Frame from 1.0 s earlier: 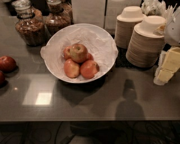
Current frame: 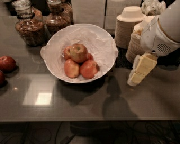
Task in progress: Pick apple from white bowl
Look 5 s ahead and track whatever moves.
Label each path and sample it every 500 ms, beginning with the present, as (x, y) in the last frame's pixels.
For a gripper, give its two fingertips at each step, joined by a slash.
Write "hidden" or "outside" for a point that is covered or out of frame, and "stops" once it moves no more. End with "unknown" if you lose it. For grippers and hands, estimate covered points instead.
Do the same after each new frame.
robot gripper with yellow fingers: (130, 84)/(132, 35) (121, 81)/(124, 34) (111, 77)/(116, 33) (103, 73)/(108, 31) (95, 68)/(102, 27) (86, 69)/(92, 29) (79, 70)/(84, 30) (77, 72)/(81, 34) (76, 70)/(80, 37) (75, 66)/(78, 40) (74, 61)/(77, 43)

